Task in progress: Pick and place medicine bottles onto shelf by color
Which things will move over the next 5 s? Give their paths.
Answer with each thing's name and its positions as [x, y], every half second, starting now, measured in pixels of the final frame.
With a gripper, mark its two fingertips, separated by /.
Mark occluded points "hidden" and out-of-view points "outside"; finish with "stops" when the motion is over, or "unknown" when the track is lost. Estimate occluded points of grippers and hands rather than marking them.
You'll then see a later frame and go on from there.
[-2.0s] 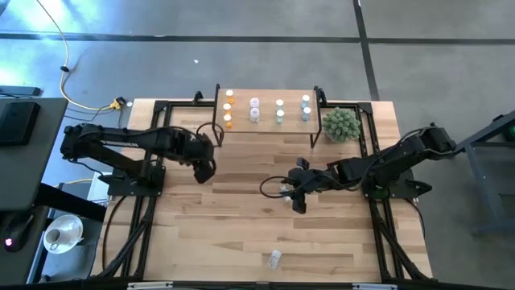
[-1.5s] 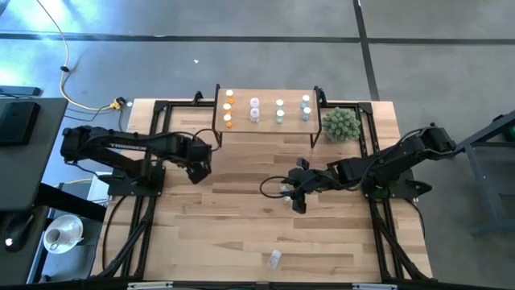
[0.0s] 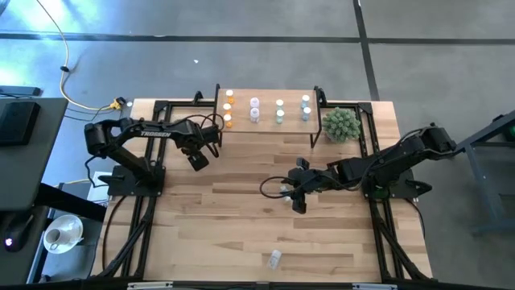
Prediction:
purple bottle with white cap: hidden hidden hidden hidden hidden hidden [240, 174] [254, 172] [263, 181] [267, 190] [267, 193]
robot's left gripper: [188, 148]/[192, 156] [191, 150]/[195, 158] [192, 154]/[194, 159] [190, 159]/[192, 163] [190, 165]/[193, 169] [198, 173]/[201, 176] [237, 176]/[239, 179] [258, 168]/[259, 173] [269, 180]/[267, 186] [270, 195]/[268, 201] [271, 193]/[269, 199]
robot's right gripper: [280, 193]/[281, 183] [280, 193]/[281, 183] [280, 193]/[281, 183] [280, 193]/[281, 183] [280, 193]/[281, 183] [280, 193]/[281, 183] [280, 193]/[281, 183] [277, 194]/[278, 184] [274, 209]/[272, 198] [272, 201]/[272, 190] [271, 204]/[271, 192]

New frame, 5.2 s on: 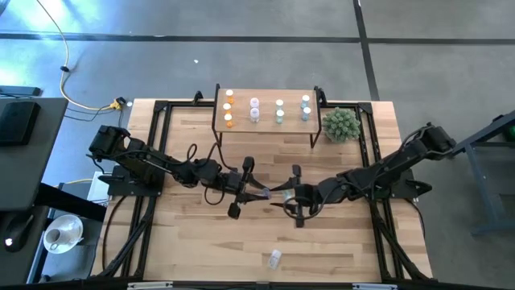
purple bottle with white cap: [266, 193] [266, 191] [266, 192] [267, 193] [267, 194] [268, 194] [270, 191] [273, 183] [277, 172] stops
robot's left gripper: [271, 193]/[269, 198] [271, 189]/[270, 195] [271, 189]/[270, 195] [271, 189]/[270, 195] [272, 188]/[269, 199] [269, 186]/[266, 199] [264, 184]/[261, 197] [260, 186]/[258, 197] [261, 183]/[259, 192] [265, 176]/[265, 184] [276, 178]/[276, 186]
robot's right gripper: [270, 203]/[270, 191] [267, 201]/[267, 189] [264, 200]/[265, 190] [264, 199]/[265, 192] [265, 199]/[265, 193] [266, 199]/[266, 192] [268, 196]/[268, 190] [272, 180]/[272, 176] [278, 167]/[275, 167] stops

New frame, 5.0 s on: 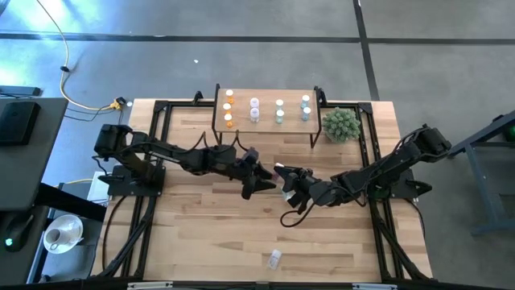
purple bottle with white cap: [277, 172] [277, 172] [276, 173] [275, 174] [276, 171] [277, 161] [278, 149] [278, 153] [279, 168] [280, 176] [281, 176]
robot's left gripper: [276, 178]/[276, 186] [278, 173]/[278, 180] [278, 173]/[278, 180] [277, 176]/[277, 179] [277, 177]/[277, 180] [278, 165]/[278, 168] [277, 150]/[278, 153] [278, 156]/[278, 161] [279, 169]/[278, 174] [280, 177]/[279, 182] [280, 177]/[279, 183]
robot's right gripper: [277, 167]/[275, 167] [277, 167]/[275, 167] [276, 167]/[274, 167] [276, 170]/[275, 169] [277, 169]/[275, 168] [278, 167]/[276, 163] [277, 160]/[279, 154] [278, 135]/[285, 126] [281, 132]/[287, 120] [284, 163]/[284, 150] [282, 177]/[281, 165]

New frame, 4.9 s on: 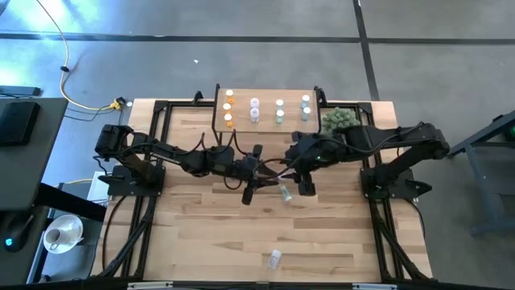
purple bottle with white cap: [281, 176] [281, 176] [281, 176] [281, 176] [281, 176] [285, 166] [291, 151] [297, 135] [306, 116] [308, 112] hidden
robot's left gripper: [280, 177]/[279, 183] [280, 176]/[279, 182] [280, 176]/[279, 181] [281, 175]/[280, 181] [281, 175]/[280, 181] [281, 174]/[280, 182] [276, 167]/[276, 179] [269, 163]/[268, 175] [254, 153]/[254, 165] [249, 160]/[248, 172] [245, 163]/[244, 174]
robot's right gripper: [282, 176]/[281, 164] [280, 176]/[279, 164] [282, 179]/[281, 167] [279, 180]/[278, 168] [279, 178]/[278, 170] [279, 178]/[278, 171] [283, 171]/[283, 164] [289, 149]/[291, 142] [303, 112]/[307, 106] [310, 114]/[315, 109] [305, 124]/[309, 119]

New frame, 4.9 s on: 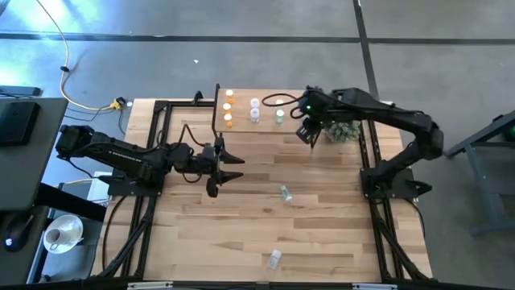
robot's right gripper: [306, 124]/[310, 119] [307, 125]/[311, 120] [305, 130]/[308, 126] [303, 122]/[307, 118] [304, 124]/[308, 120] [304, 124]/[308, 119] [303, 122]/[309, 117] [307, 120]/[312, 114] [306, 153]/[310, 146] [304, 189]/[305, 181] [296, 208]/[296, 199]

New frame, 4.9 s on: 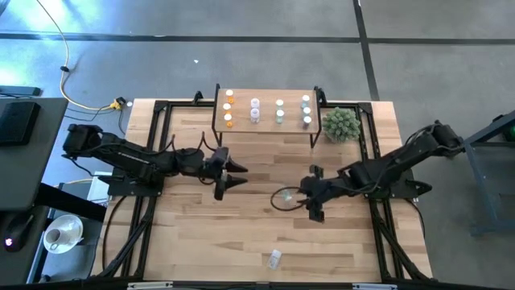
white medicine bottle: [274, 259] [274, 259] [274, 259] [274, 259] [274, 259] [274, 259] [273, 254] [269, 236] [266, 218] [263, 203] [262, 199]
robot's left gripper: [248, 172]/[248, 181] [249, 172]/[248, 181] [249, 172]/[248, 181] [249, 172]/[248, 181] [249, 172]/[248, 181] [249, 172]/[248, 181] [249, 172]/[248, 181] [249, 173]/[248, 181] [248, 176]/[247, 184] [247, 179]/[247, 187] [254, 183]/[253, 190]
robot's right gripper: [298, 201]/[298, 192] [294, 229]/[290, 220] [284, 250]/[277, 239] [277, 261]/[270, 251] [279, 261]/[271, 252] [280, 263]/[272, 254] [279, 261]/[274, 255] [273, 246]/[269, 240] [270, 226]/[265, 221] [271, 199]/[267, 193] [269, 193]/[264, 188]

